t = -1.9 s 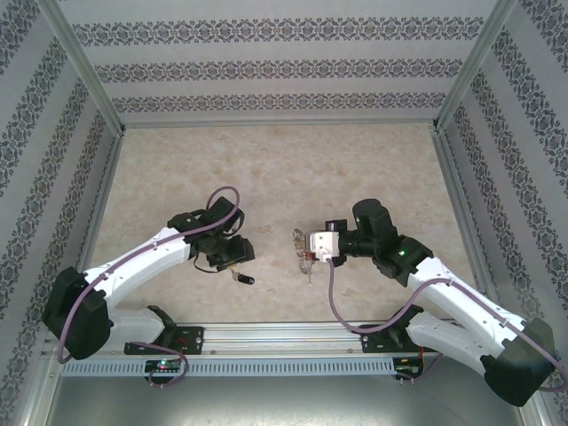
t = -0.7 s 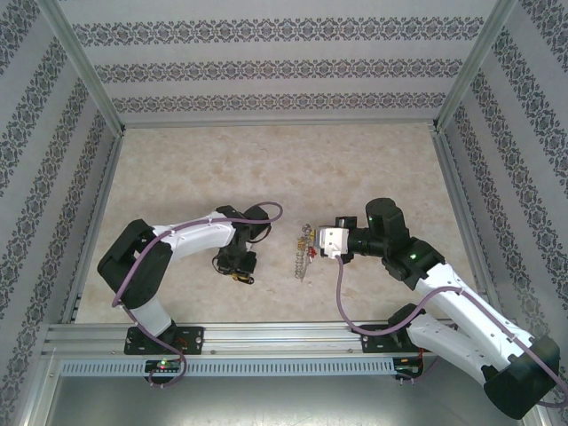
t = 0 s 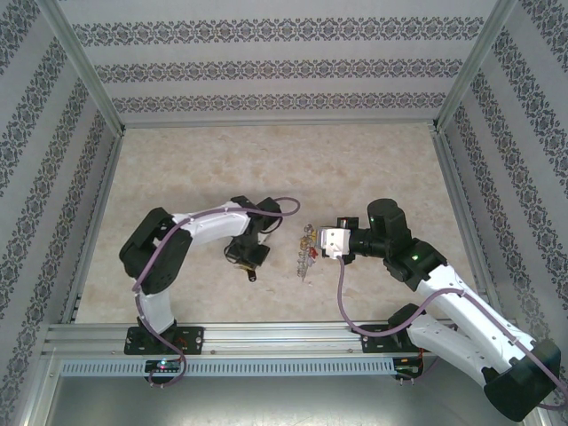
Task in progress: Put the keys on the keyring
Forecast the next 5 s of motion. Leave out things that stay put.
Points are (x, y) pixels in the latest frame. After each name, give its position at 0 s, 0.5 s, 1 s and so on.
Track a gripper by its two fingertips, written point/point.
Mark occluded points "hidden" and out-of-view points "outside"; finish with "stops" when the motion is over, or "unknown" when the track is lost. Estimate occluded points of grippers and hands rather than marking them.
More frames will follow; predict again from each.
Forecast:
black-headed key: (251, 272) (256, 254) (251, 255) hidden hidden hidden hidden hidden (262, 259) stops
metal keyring holder with rings and red tag: (306, 251) (316, 251) (319, 254) (320, 252) (320, 251) (321, 251) stops
robot's left gripper: (249, 267)/(250, 268) (257, 249)/(268, 254) (253, 241)/(264, 246) (256, 246)/(266, 255) (261, 246)/(268, 252) (256, 246)/(264, 252) (257, 250)/(263, 253) (262, 252)/(268, 257) (270, 243)/(276, 253) (260, 248)/(258, 260) (264, 249)/(260, 260)
robot's right gripper: (313, 236)/(313, 236) (321, 235)/(321, 235) (324, 238)/(324, 238) (325, 238)/(325, 238) (327, 236)/(327, 235) (328, 236)/(328, 236) (329, 236)/(329, 236) stops

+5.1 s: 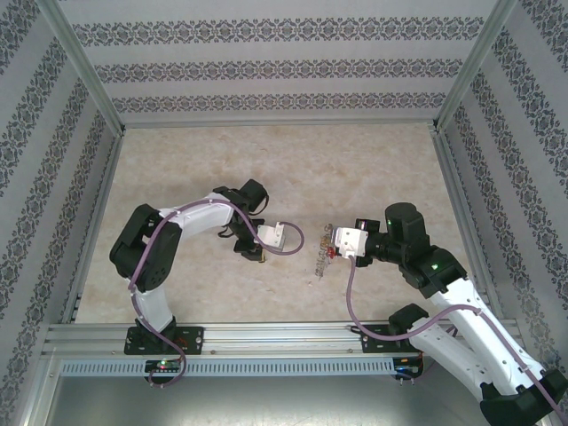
black-headed key: (261, 258) (260, 258) (260, 258) (259, 258) (264, 228) (291, 226) (295, 234) (294, 243) (292, 243) (294, 241) (296, 238)
metal keyring holder with rings and red tag: (325, 249) (326, 249) (328, 248) (329, 248) (323, 252) (307, 251) (303, 254) stops
robot's left gripper: (265, 249)/(262, 258) (266, 250)/(263, 258) (265, 255)/(264, 260) (264, 256)/(264, 256) (269, 222)/(269, 223) (287, 225)/(287, 225) (295, 239)/(295, 240) (294, 244)/(294, 245) (293, 239)/(293, 240) stops
robot's right gripper: (333, 235)/(333, 235) (335, 234)/(335, 234) (336, 234)/(336, 234) (337, 234)/(337, 233) (330, 238)/(331, 238) (314, 235)/(314, 235) (307, 240)/(307, 240) (304, 240)/(304, 240) (302, 245)/(302, 245) stops

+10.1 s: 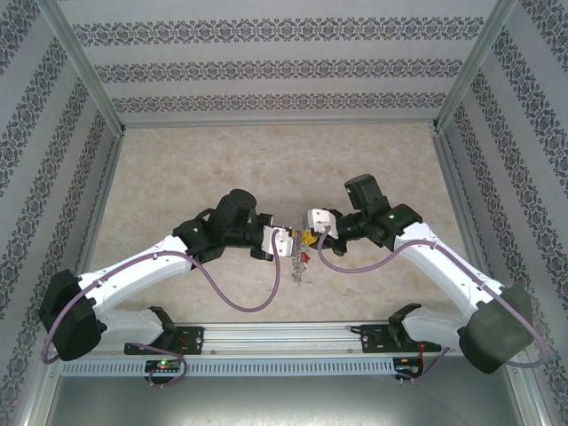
robot's left gripper: (296, 240)/(296, 240) (295, 239)/(295, 239) (295, 236)/(295, 237) (295, 234)/(295, 235) (296, 235)/(296, 235) (297, 235)/(297, 236) (296, 233)/(296, 234) (296, 232)/(296, 233) (301, 228)/(301, 228) stops

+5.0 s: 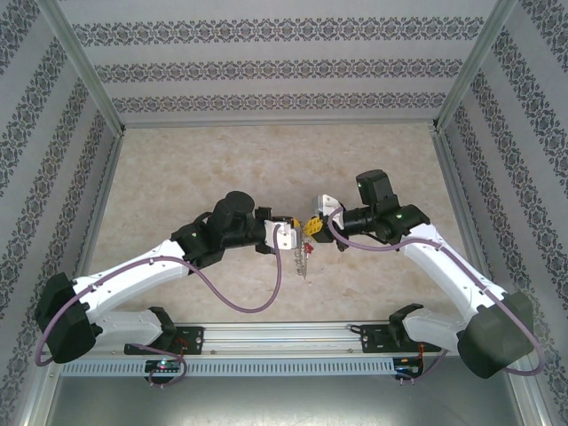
black-headed key: (301, 229) (300, 229) (299, 229) (294, 230) (298, 240) (302, 240) (306, 236) (307, 237) (306, 239) stops
metal keyring holder with rings and red tag: (304, 249) (303, 248) (305, 251) (312, 259) (310, 261) (309, 260) stops
robot's left gripper: (298, 226)/(298, 227) (296, 229)/(296, 230) (297, 228)/(297, 229) (291, 228)/(291, 229) (295, 242)/(295, 242) (304, 237)/(304, 238) (307, 234)/(307, 234) (306, 233)/(306, 233) (306, 233)/(306, 234) (306, 235)/(306, 235) (304, 239)/(304, 240)
robot's right gripper: (305, 232)/(305, 232) (306, 231)/(306, 231) (305, 232)/(305, 231) (316, 242)/(316, 241) (315, 244)/(315, 244) (306, 246)/(306, 245) (310, 241)/(310, 241) stops

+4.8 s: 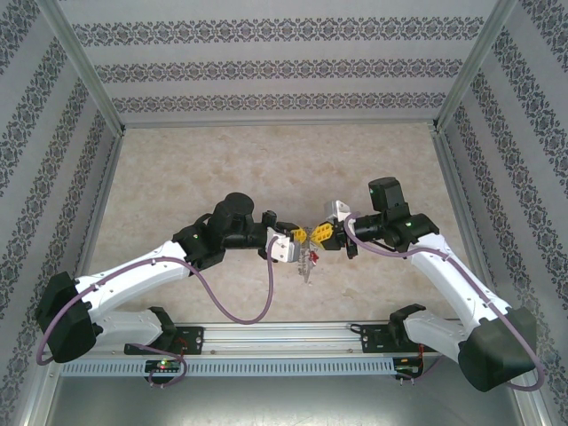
black-headed key: (305, 241) (304, 242) (306, 238) (307, 233) (308, 225) (304, 220) (304, 218) (304, 231) (303, 232) (301, 238) (300, 242)
metal keyring holder with rings and red tag: (308, 255) (307, 257) (309, 254) (312, 251) (313, 239) (305, 236) (308, 233) (304, 241) (299, 245) (299, 247) (298, 250)
robot's left gripper: (305, 237)/(305, 237) (304, 238)/(304, 239) (304, 237)/(303, 237) (306, 231)/(306, 232) (309, 220)/(309, 220) (300, 217)/(303, 227) (288, 204)/(293, 221) (299, 217)/(300, 222) (301, 223)/(301, 224) (298, 227)/(298, 228) (297, 230)/(297, 231)
robot's right gripper: (312, 239)/(312, 239) (312, 239)/(312, 239) (312, 239)/(312, 239) (313, 232)/(313, 232) (312, 218)/(312, 218) (310, 213)/(310, 213) (309, 215)/(309, 215) (304, 223)/(304, 222) (303, 225)/(303, 225) (306, 236)/(306, 225) (304, 237)/(304, 230)

